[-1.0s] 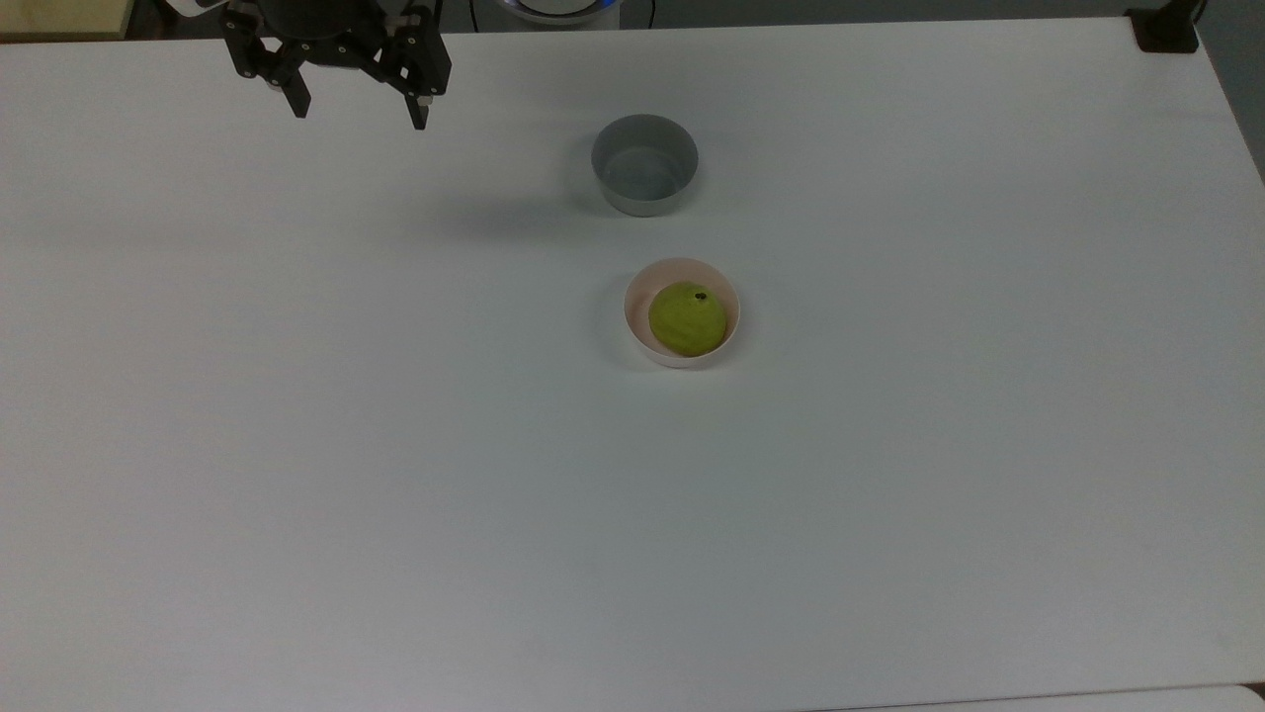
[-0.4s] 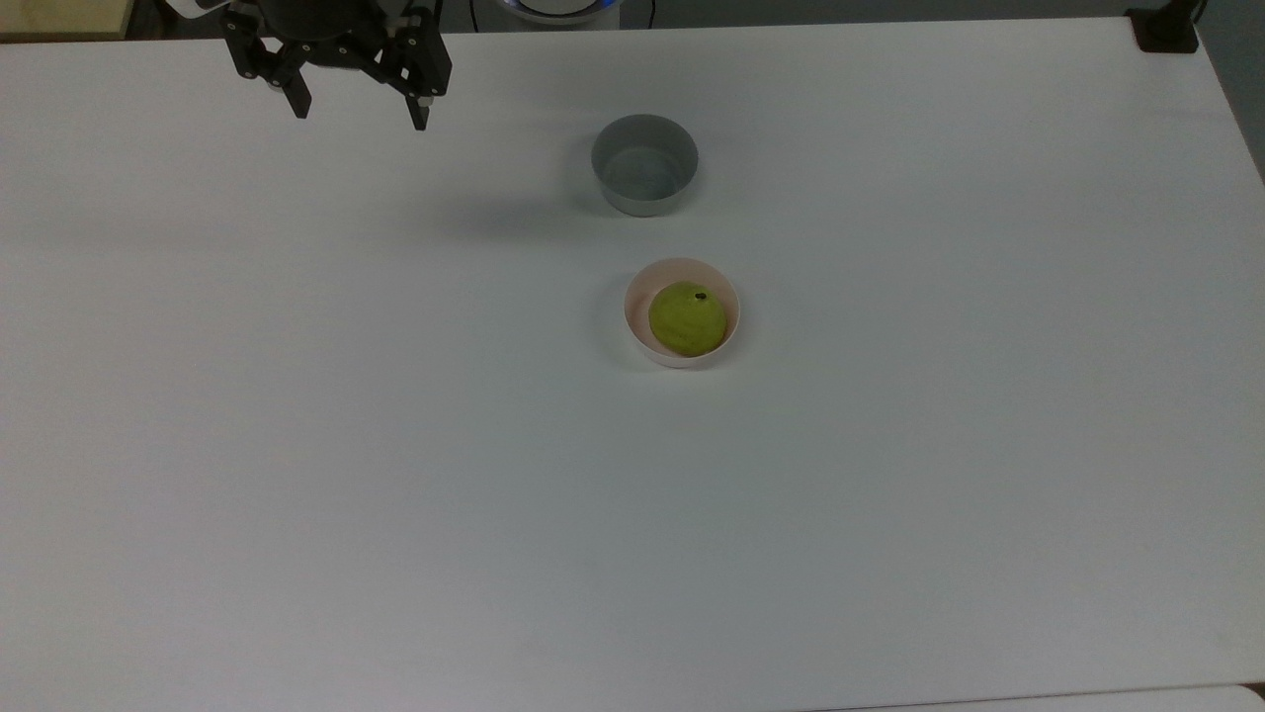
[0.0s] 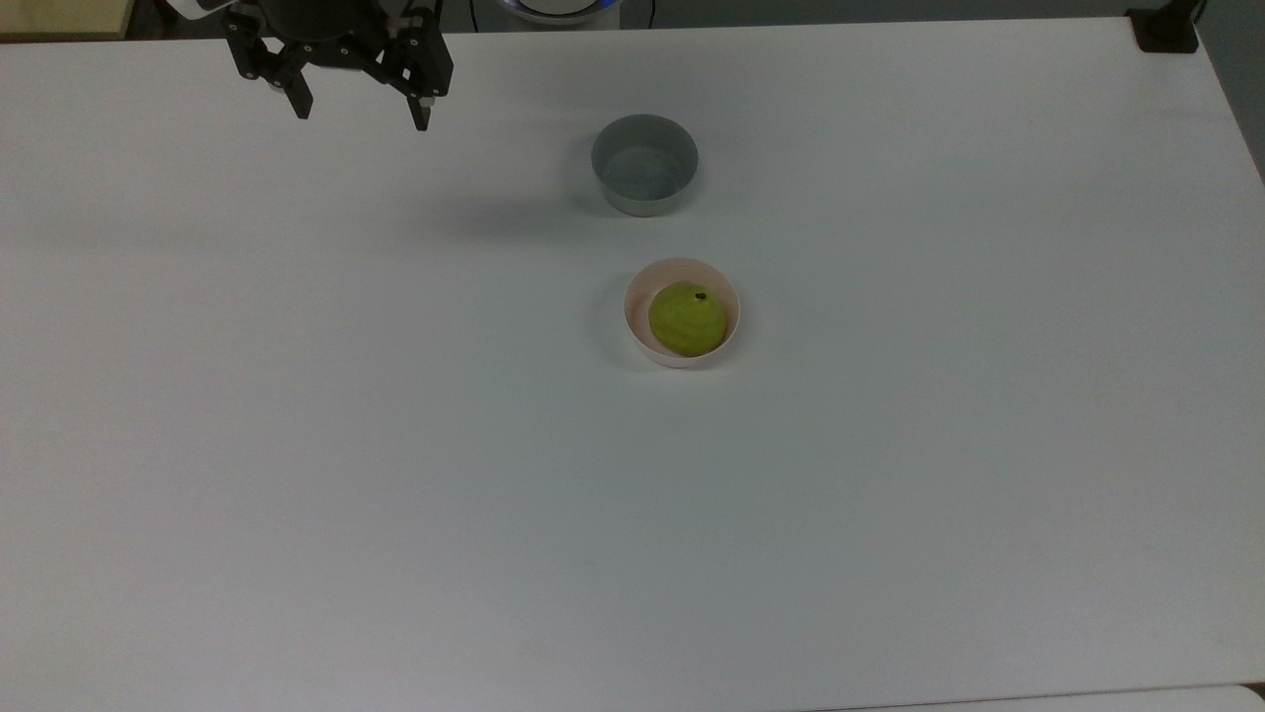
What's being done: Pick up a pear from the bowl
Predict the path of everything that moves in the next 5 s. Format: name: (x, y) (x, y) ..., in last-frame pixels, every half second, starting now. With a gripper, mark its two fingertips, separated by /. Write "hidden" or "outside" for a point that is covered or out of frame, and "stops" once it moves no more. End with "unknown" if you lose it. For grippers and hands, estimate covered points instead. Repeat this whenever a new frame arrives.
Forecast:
green pear: (688, 318) (688, 318) (688, 318) (688, 318) (688, 318) (688, 318) (688, 318) (688, 318) (688, 318) (687, 311) (680, 278)
gripper: (314, 110)/(420, 121) (388, 123)/(497, 126) (596, 130)/(701, 110) (657, 150)/(755, 125) (663, 248)/(750, 222) (660, 297)/(739, 268) (659, 311)/(729, 279) (651, 322)/(709, 294) (655, 323)/(703, 295) (655, 313)/(706, 285) (654, 264)/(709, 235)

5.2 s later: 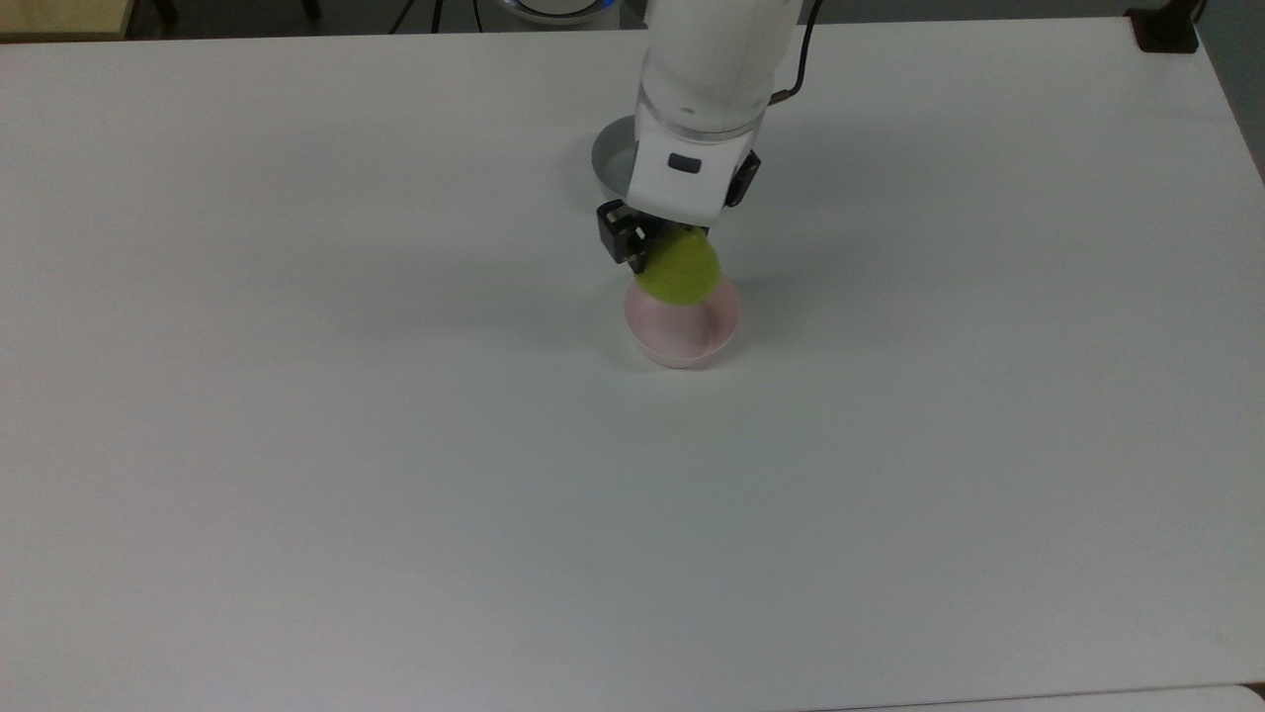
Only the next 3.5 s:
green pear: (678, 265) (539, 272) (431, 266) (442, 298) (469, 340) stops
gripper: (638, 262)/(695, 235) (495, 265)/(559, 246) (392, 253)/(459, 239) (404, 287)/(467, 272) (434, 330)/(491, 314) (425, 335)/(506, 313) (399, 304)/(495, 290) (372, 193)/(480, 187)

